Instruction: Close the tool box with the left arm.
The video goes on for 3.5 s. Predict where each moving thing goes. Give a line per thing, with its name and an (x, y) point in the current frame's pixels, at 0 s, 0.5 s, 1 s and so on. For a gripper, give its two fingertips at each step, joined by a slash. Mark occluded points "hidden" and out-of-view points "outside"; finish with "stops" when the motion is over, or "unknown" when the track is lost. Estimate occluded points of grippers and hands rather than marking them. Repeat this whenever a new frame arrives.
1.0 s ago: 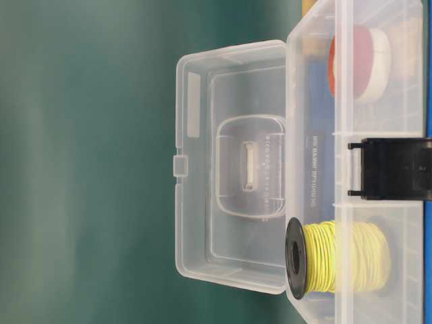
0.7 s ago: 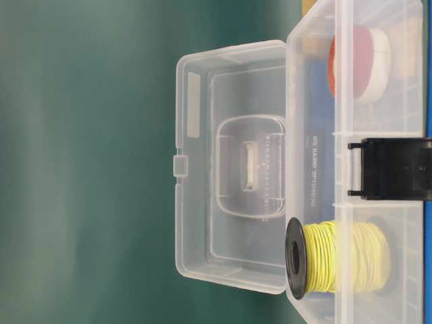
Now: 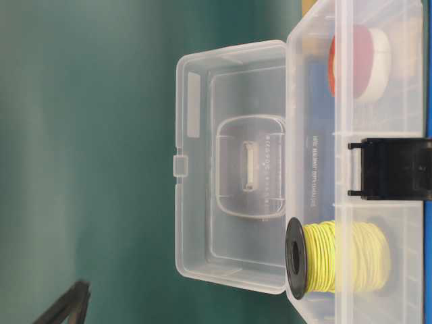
clear plastic tool box lid: (231, 167) (231, 167) (231, 167) (229, 167) (222, 166) (216, 166) (247, 166) (278, 166)
black robot gripper: (81, 281)/(88, 284) (130, 228)/(135, 231) (191, 207)/(196, 211) (193, 205)/(198, 210) (186, 232)/(194, 244) (179, 259)/(189, 279) outside outside

